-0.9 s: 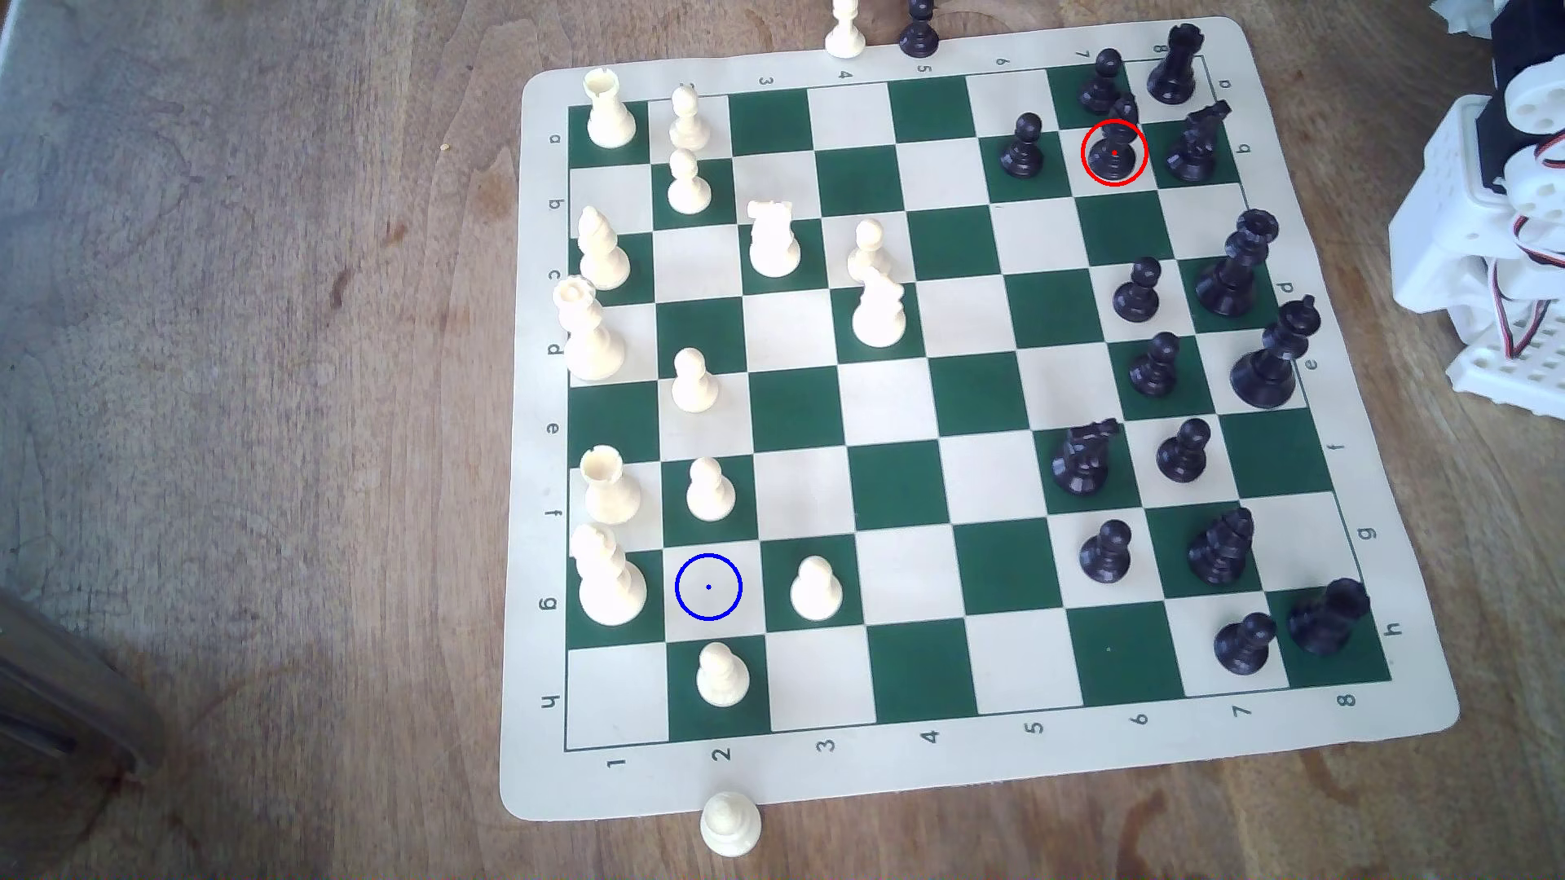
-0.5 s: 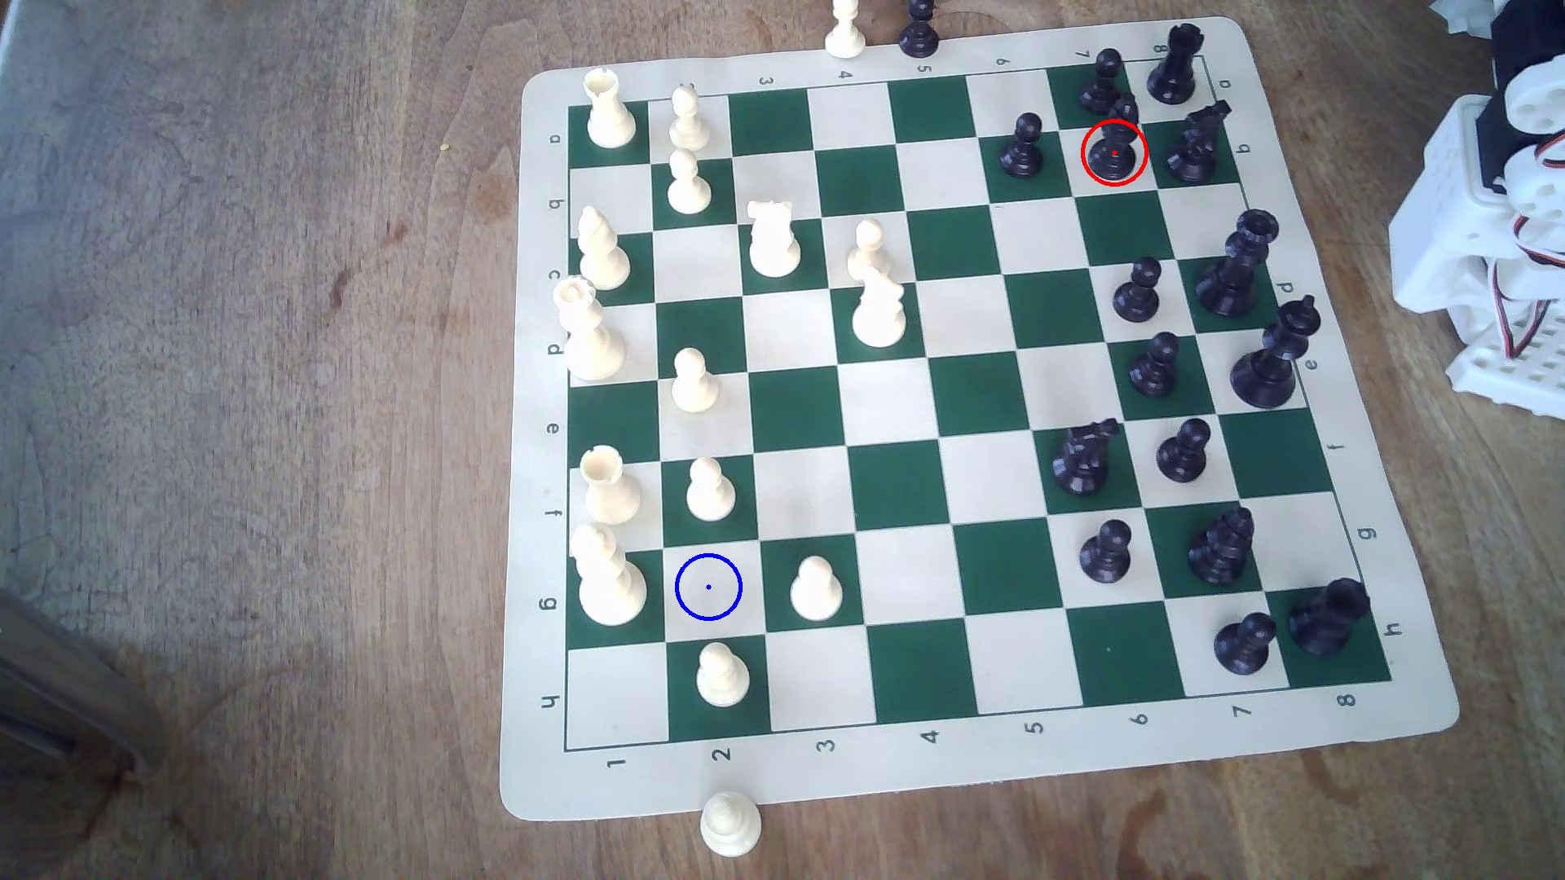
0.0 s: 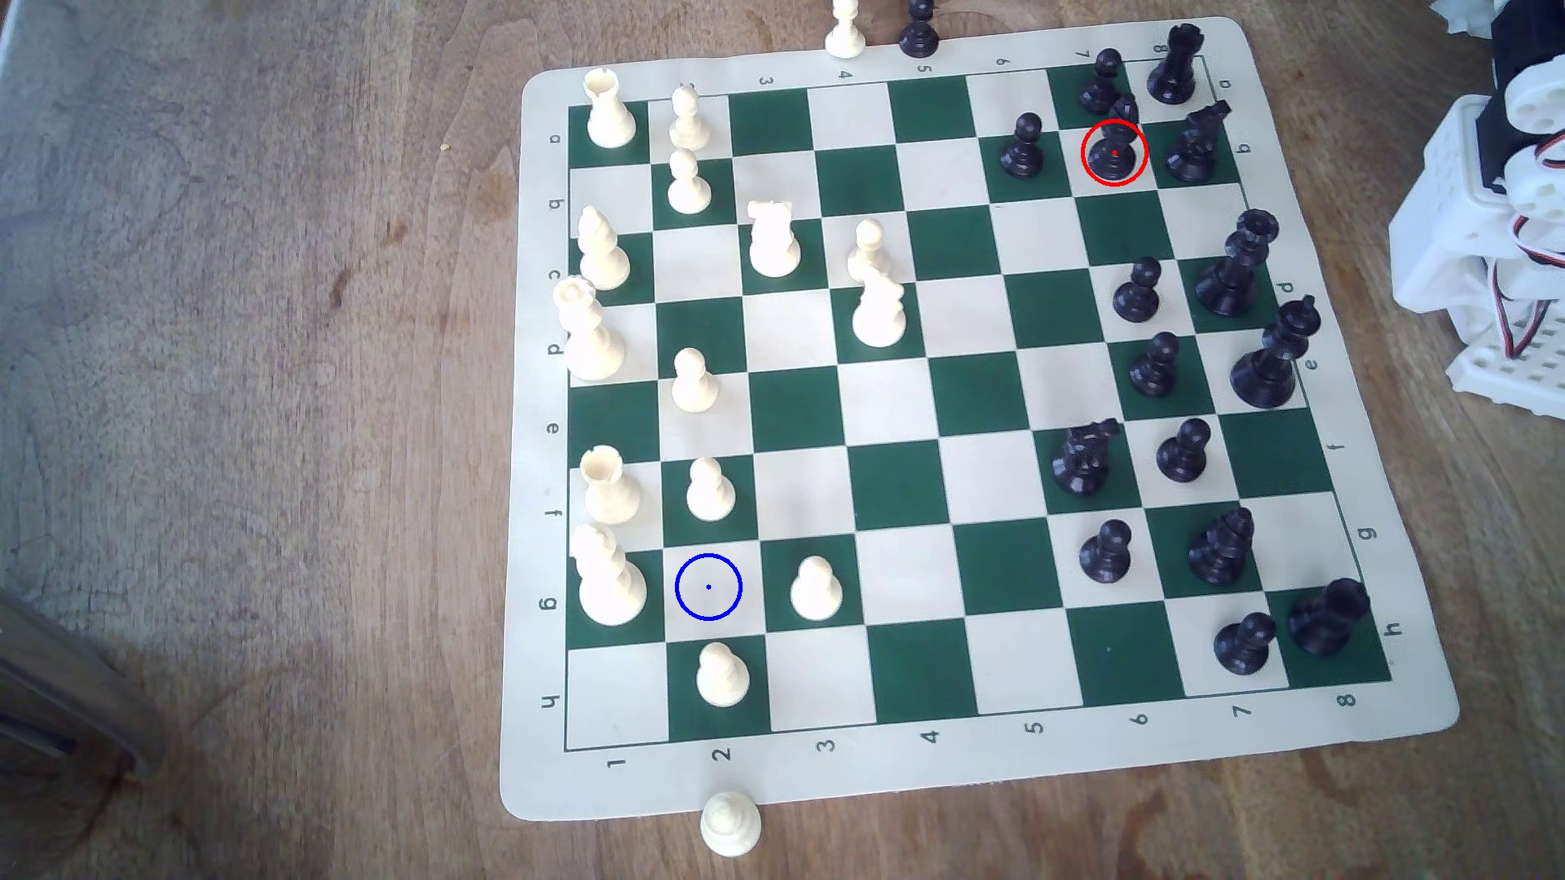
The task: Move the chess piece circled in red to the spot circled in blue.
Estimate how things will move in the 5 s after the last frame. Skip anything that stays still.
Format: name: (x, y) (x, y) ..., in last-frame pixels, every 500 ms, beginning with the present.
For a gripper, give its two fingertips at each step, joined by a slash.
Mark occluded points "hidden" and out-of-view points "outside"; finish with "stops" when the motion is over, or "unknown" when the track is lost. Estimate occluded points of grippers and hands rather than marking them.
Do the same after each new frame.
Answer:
black chess bishop: (1113, 142) (1113, 142) (1113, 142) (1113, 142) (1113, 142) (1113, 142) (1113, 142) (1117, 142) (1090, 97) (986, 192) (865, 326)
gripper: outside outside outside (1110, 54)/(1097, 83) (1140, 109)/(1128, 135) (1110, 97)/(1097, 125) (1110, 99)/(1099, 122) (1127, 116)/(1122, 128) (1113, 64)/(1108, 77) (952, 186)/(953, 202) (843, 313)/(847, 330)

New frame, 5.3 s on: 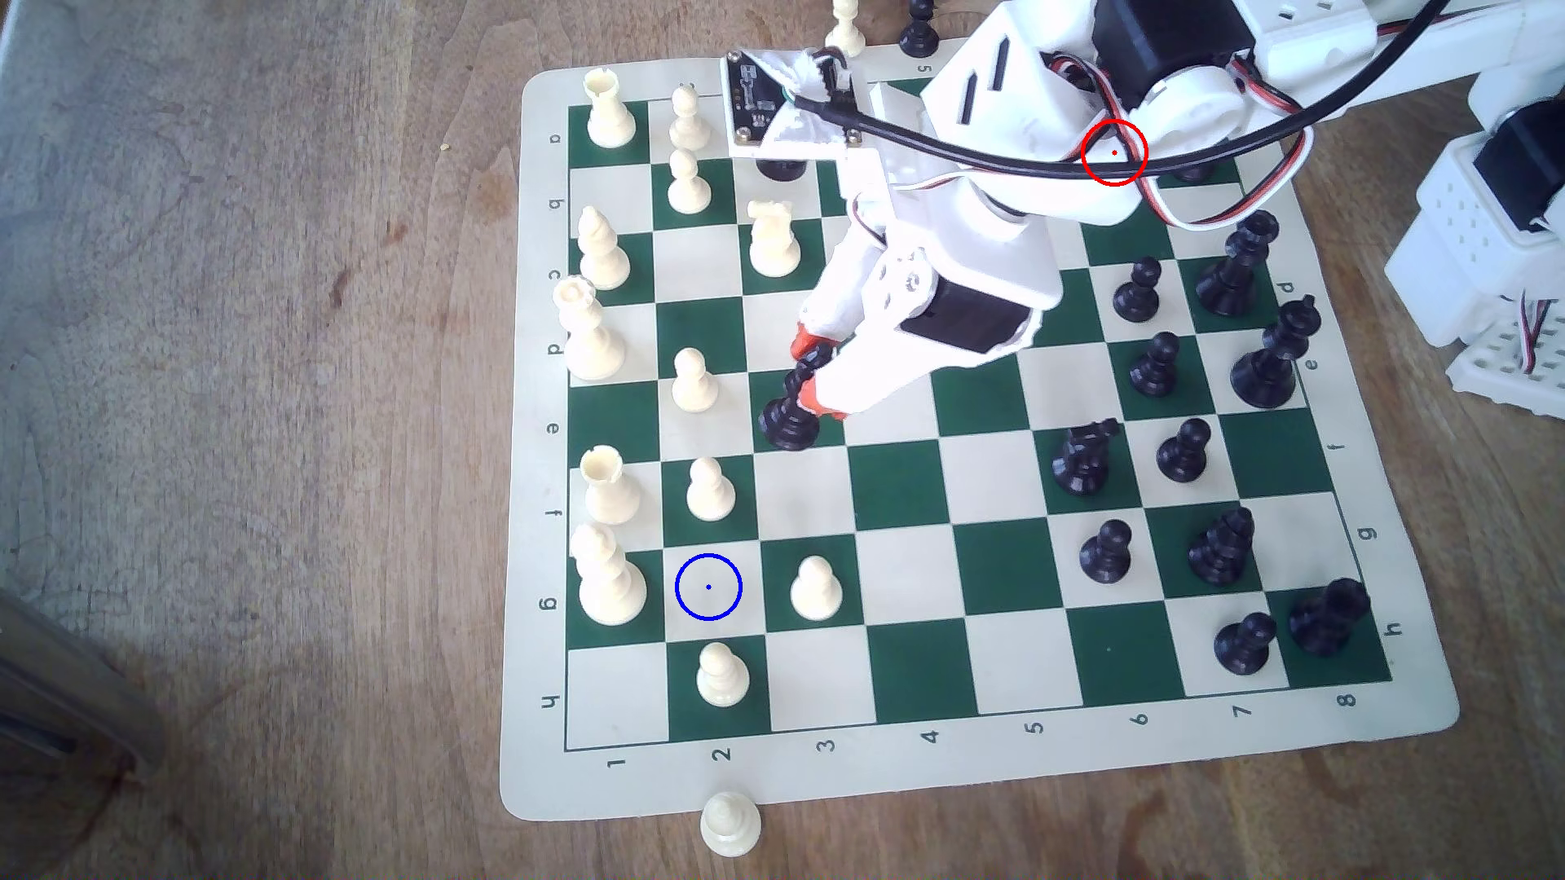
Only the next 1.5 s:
black chess bishop: (792, 406) (736, 510) (717, 561) (711, 570)
gripper: (796, 376)/(800, 393) (724, 506)/(730, 524) (721, 538)/(726, 555) (722, 550)/(727, 568)

